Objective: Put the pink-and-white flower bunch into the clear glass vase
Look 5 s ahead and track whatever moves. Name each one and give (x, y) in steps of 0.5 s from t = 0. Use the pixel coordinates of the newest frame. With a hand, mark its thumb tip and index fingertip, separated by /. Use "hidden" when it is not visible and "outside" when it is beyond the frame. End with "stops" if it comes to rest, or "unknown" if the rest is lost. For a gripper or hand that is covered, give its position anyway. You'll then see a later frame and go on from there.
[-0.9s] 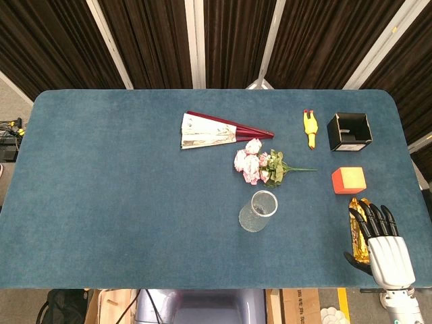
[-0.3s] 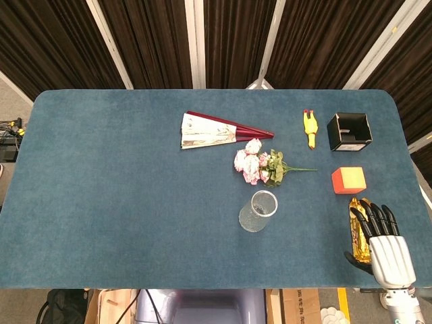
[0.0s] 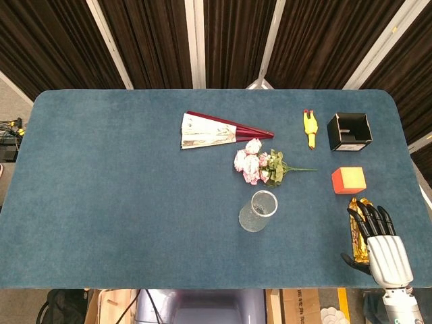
pink-and-white flower bunch: (264, 166) (264, 166) (264, 166) (264, 166) (264, 166) (264, 166) (263, 168) (260, 166) (260, 152) (277, 121) (275, 121)
white five-fingered robot hand: (342, 254)/(348, 209) (327, 242)/(329, 196) (305, 215)/(305, 171) (287, 192)/(285, 150) (276, 187)/(273, 147) (265, 184)/(263, 144) (264, 181)/(262, 152) (261, 177)/(260, 153) (263, 161)/(265, 142) (282, 135)/(284, 116) (280, 138)/(281, 119)

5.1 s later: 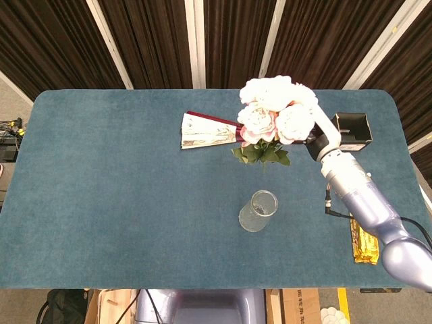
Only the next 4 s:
pink-and-white flower bunch: (273, 122) (270, 130) (275, 148) (275, 165) (270, 179) (264, 184) stops
white five-fingered robot hand: (278, 140)/(279, 122) (273, 151)/(275, 131) (277, 167)/(278, 148) (277, 182)/(278, 162) (272, 194)/(272, 174) (267, 199)/(267, 179) (266, 206)/(265, 177) (286, 215)/(284, 169) (313, 223)/(310, 166)

